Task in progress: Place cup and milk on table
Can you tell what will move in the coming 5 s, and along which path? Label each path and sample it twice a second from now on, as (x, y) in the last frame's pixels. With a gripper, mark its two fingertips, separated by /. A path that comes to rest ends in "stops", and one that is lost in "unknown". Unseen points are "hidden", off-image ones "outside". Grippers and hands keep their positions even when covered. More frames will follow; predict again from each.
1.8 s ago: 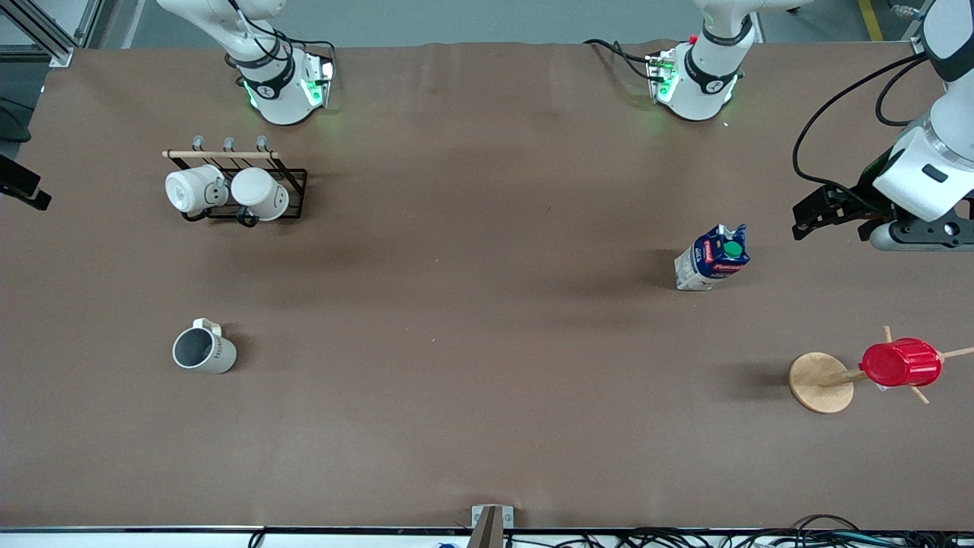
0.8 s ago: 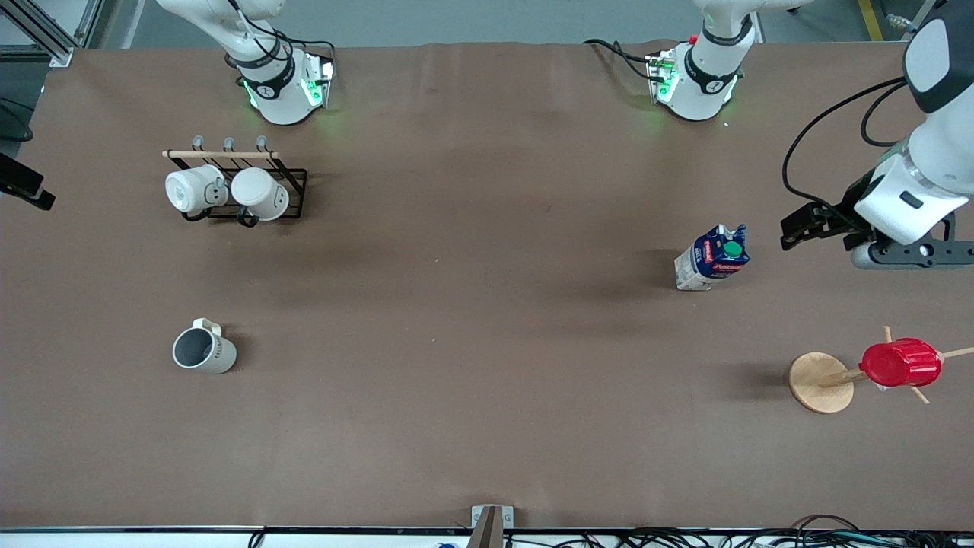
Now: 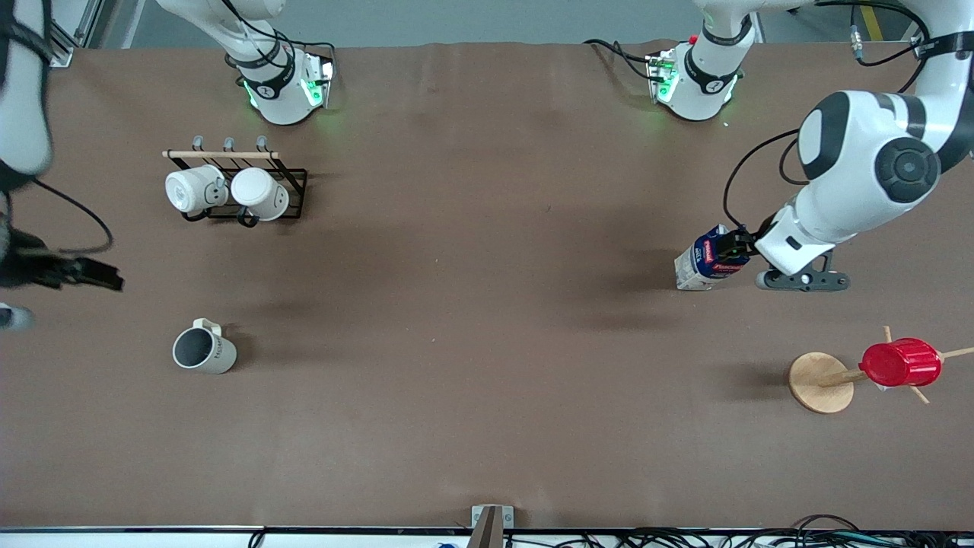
grey mug: (204, 347) (204, 347) (205, 348) (206, 349) (228, 344) (297, 329) (395, 305) (447, 290) (450, 287) stops
blue and white milk carton: (711, 259) (711, 259) (711, 264) (706, 277) (654, 298) (561, 299) (517, 289) (501, 285) stops
robot's left gripper: (723, 257)/(769, 258) (709, 248)/(752, 249) (713, 252)/(740, 253) (722, 265)/(742, 267) (657, 286)/(678, 289) (562, 285)/(582, 287) (504, 271)/(524, 273) (497, 268)/(517, 272) (498, 269)/(517, 272) (493, 272)/(530, 278) (508, 285)/(557, 290)
robot's right gripper: (63, 283)/(119, 285) (134, 335)/(181, 333) (153, 351)/(197, 348) (170, 354)/(194, 352) (183, 352)/(185, 352) (275, 334)/(277, 334) (394, 300)/(396, 300) (425, 293)/(427, 293) (433, 285)/(435, 285) stops

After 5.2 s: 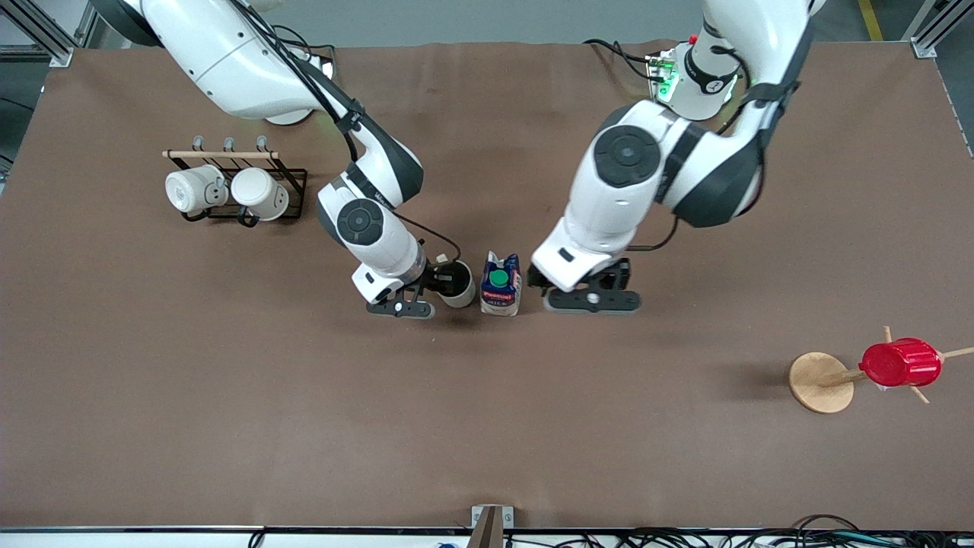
robot's left gripper: (547, 292)/(598, 293) (616, 291)/(670, 292) (670, 284)/(726, 287) (694, 286)/(751, 289) (699, 287)/(756, 290) (744, 277)/(804, 282) (745, 276)/(805, 281) (755, 258)/(818, 263) (786, 227)/(851, 230) (781, 217)/(846, 219) (777, 213)/(841, 215)
robot's right gripper: (421, 291)/(443, 292) (352, 274)/(398, 281) (162, 272)/(217, 286) outside/(39, 219) outside/(42, 204) outside/(43, 203) outside/(60, 204) stops

